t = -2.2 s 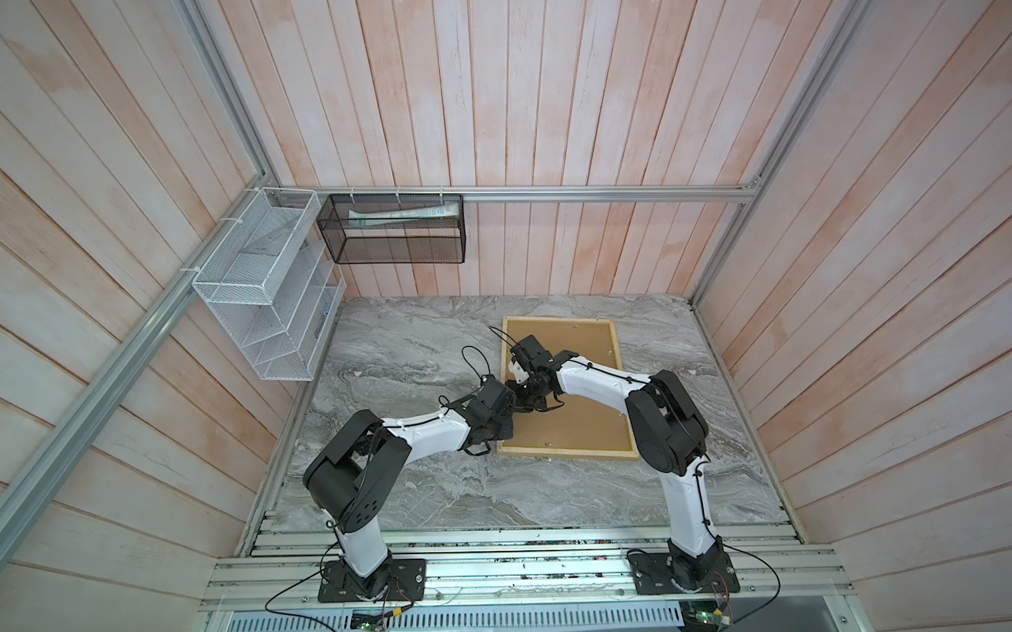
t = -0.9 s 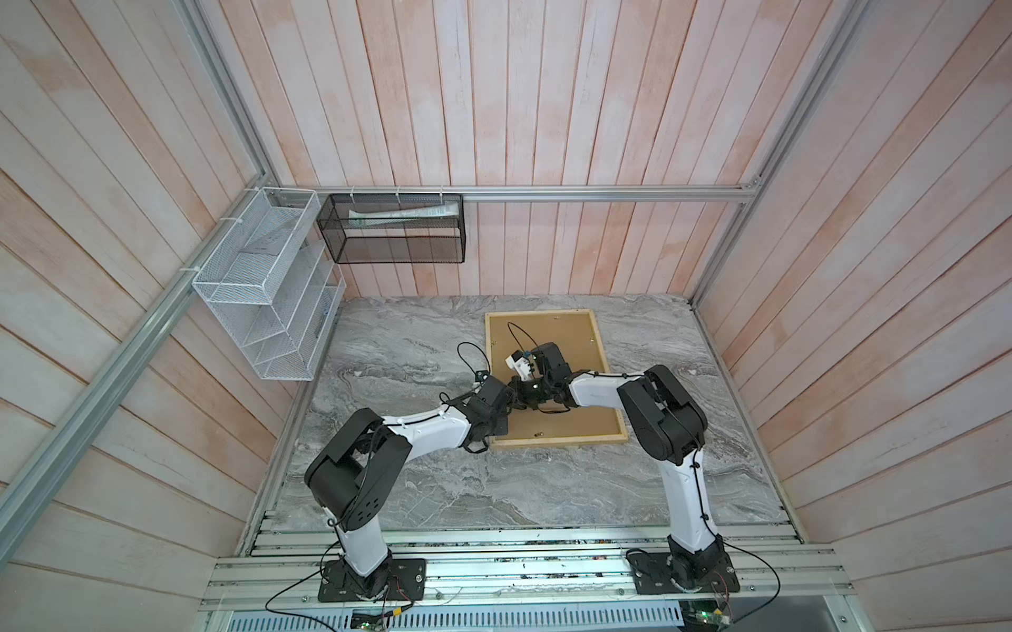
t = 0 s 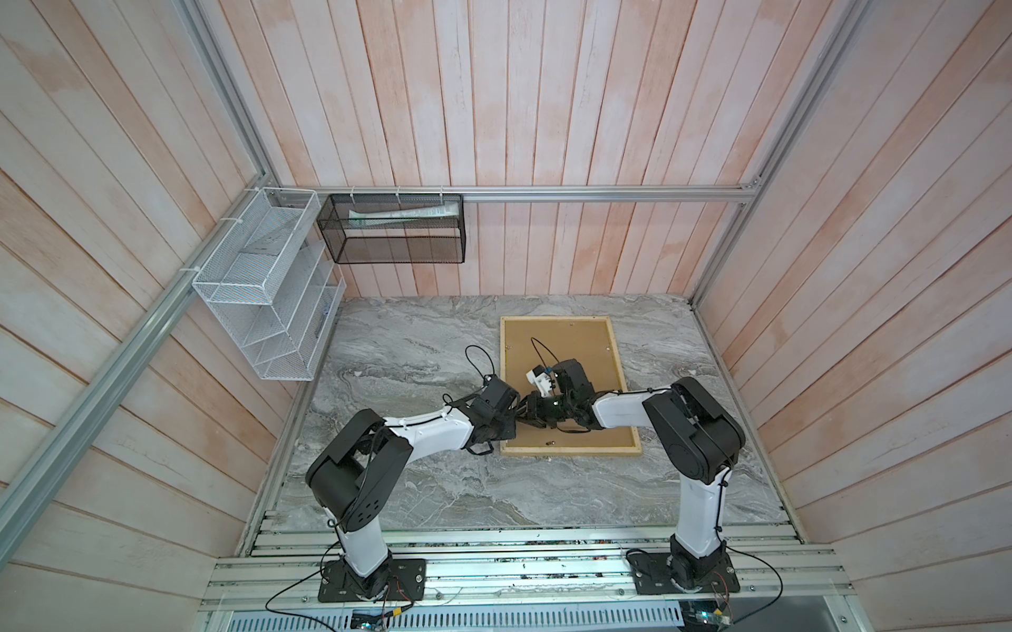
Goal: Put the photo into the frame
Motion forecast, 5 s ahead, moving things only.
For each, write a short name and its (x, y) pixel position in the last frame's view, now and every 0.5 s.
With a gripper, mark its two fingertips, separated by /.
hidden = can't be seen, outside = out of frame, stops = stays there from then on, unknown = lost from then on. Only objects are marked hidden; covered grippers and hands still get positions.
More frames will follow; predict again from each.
robot's left gripper: (502, 427)/(507, 427) (502, 427)/(507, 427) (503, 427)/(508, 427) (502, 426)/(507, 426) (502, 426)/(507, 426) (502, 426)/(507, 426) (504, 427)/(509, 427) (493, 419)/(498, 419) (481, 406)/(497, 406) (491, 438)/(509, 433) (493, 445)/(512, 438)
robot's right gripper: (509, 415)/(514, 417) (508, 412)/(512, 416) (507, 411)/(510, 415) (508, 413)/(508, 414) (510, 414)/(510, 415) (518, 400)/(518, 400) (520, 399)/(522, 401) (565, 386)/(579, 392) (607, 368)/(625, 373) (616, 371)/(626, 373) (617, 373)/(621, 375)

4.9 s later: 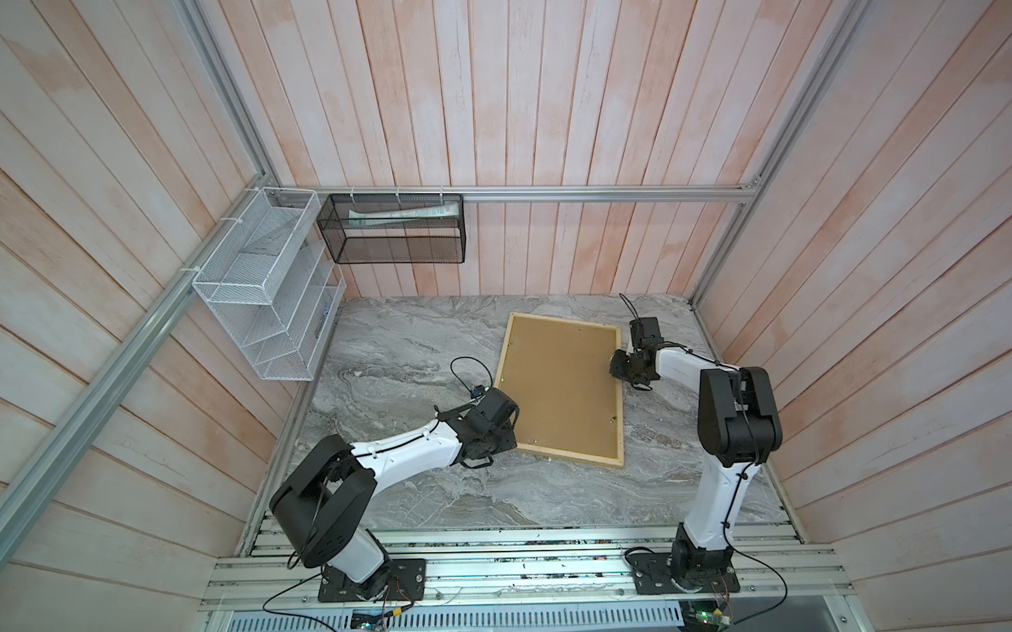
wooden picture frame: (561, 386) (563, 387) (562, 392) (565, 395) (579, 399) (572, 400) stops
robot's left gripper: (493, 442)/(512, 436) (491, 449)/(510, 443) (488, 438)/(508, 432) (496, 432)/(506, 429) (495, 392)/(502, 392) (483, 383)/(493, 384) (482, 398)/(491, 398) stops
robot's right gripper: (616, 372)/(622, 374) (621, 383)/(625, 385) (621, 411)/(625, 415) (613, 413)/(622, 422) (609, 393)/(619, 400) (559, 369)/(564, 370) (513, 363)/(514, 363) (495, 372)/(496, 372) stops

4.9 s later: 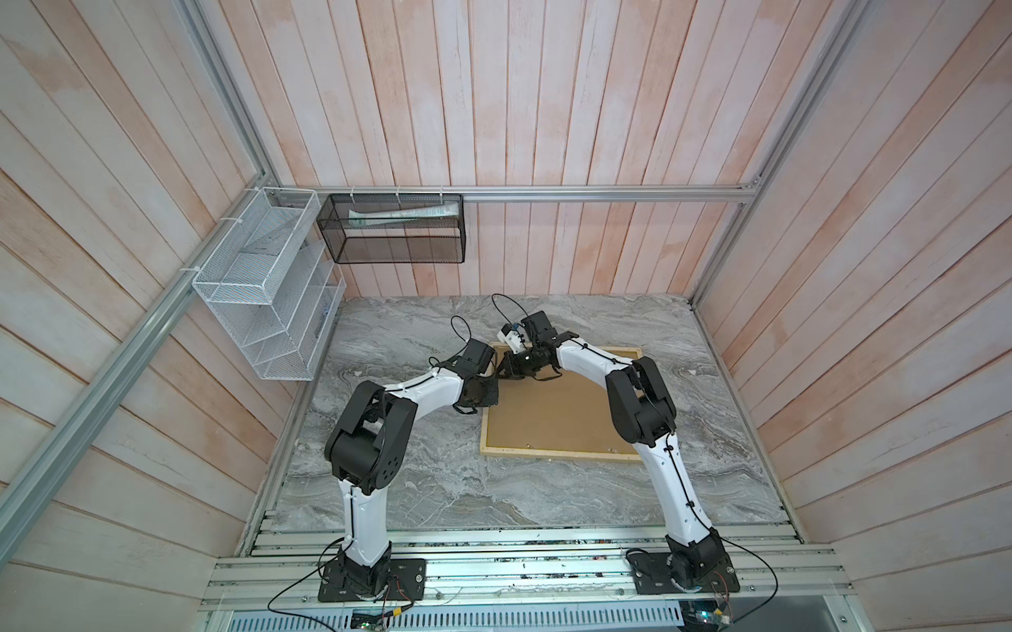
robot's left gripper: (485, 398)/(490, 398) (485, 398)/(490, 398) (484, 398)/(489, 398) (483, 397)/(488, 397) (483, 397)/(488, 397) (483, 397)/(488, 397) (482, 397)/(487, 396) (479, 389)/(490, 390) (487, 409)/(500, 409) (510, 453)/(521, 453) (500, 431)/(511, 429)
robot's right gripper: (493, 378)/(493, 378) (492, 379)/(492, 379) (491, 378)/(491, 378) (489, 378)/(489, 378) (487, 377)/(488, 377) (487, 381)/(487, 381) (495, 395)/(499, 396) (552, 353)/(564, 356) (570, 331)/(583, 331) (577, 338)/(590, 339) (610, 352)/(620, 355)

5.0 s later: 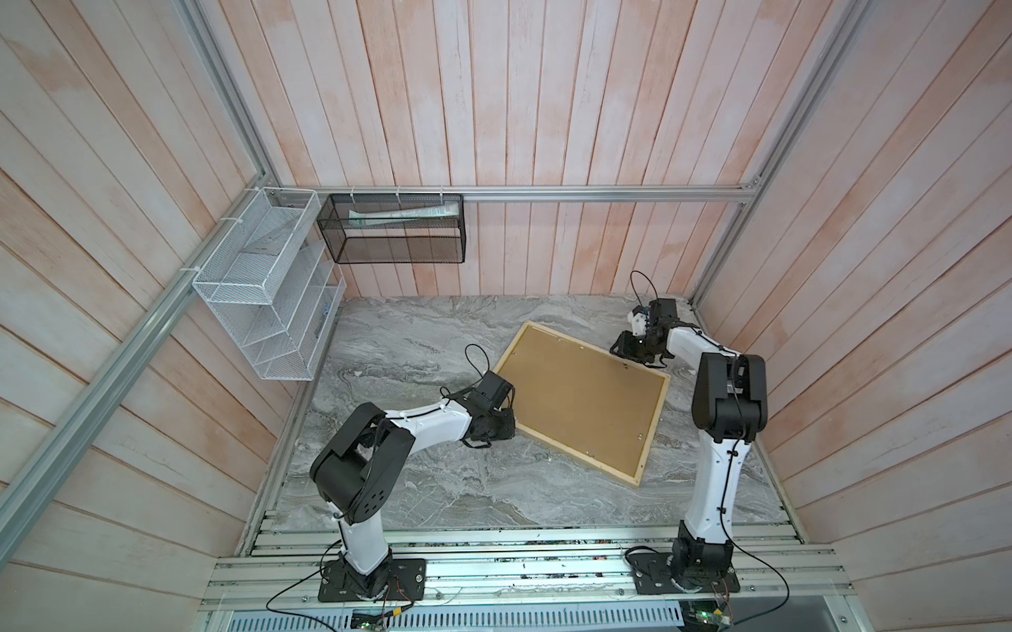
wooden picture frame: (579, 398) (557, 397) stops
robot's left gripper: (500, 431)/(511, 429) (481, 382)/(491, 381) (478, 381)/(490, 380) (486, 388)/(497, 388) stops
robot's right gripper: (610, 352)/(620, 355) (614, 408)/(624, 413) (593, 373)/(604, 376) (532, 368)/(537, 369) (508, 365)/(513, 369) (500, 358)/(504, 364) stops

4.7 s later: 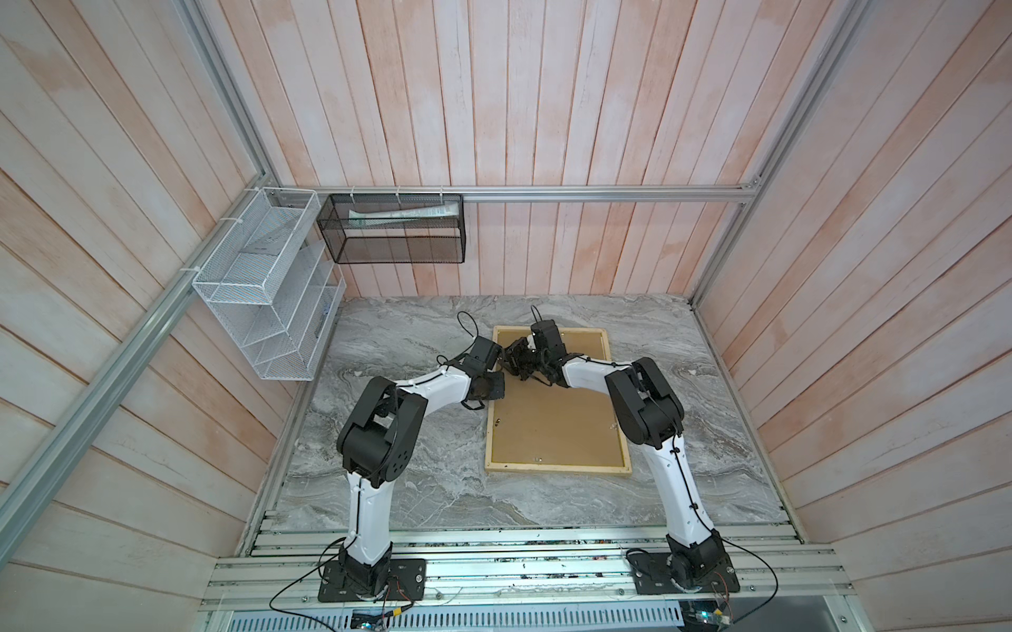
wooden picture frame: (553, 395) (552, 392) (550, 389) (549, 387) (549, 387) (549, 387) (549, 386) (542, 380) (538, 378) (549, 374) (549, 374)
robot's left gripper: (493, 390)/(498, 390) (490, 388)/(495, 388) (487, 379)/(492, 379) (479, 390)/(489, 389) (479, 428)/(487, 428) (481, 432)/(489, 432) (482, 432)/(488, 432) (481, 430)/(486, 430) (477, 426)/(482, 426) (477, 406)/(488, 407) (486, 426)/(500, 423)
robot's right gripper: (495, 354)/(498, 362) (497, 364)/(501, 370) (512, 385)/(517, 390) (502, 414)/(508, 419) (496, 415)/(502, 420) (492, 412)/(497, 416) (486, 408)/(492, 414) (483, 403)/(487, 410) (481, 398)/(486, 404) (545, 319)/(555, 323) (607, 324)/(617, 326)

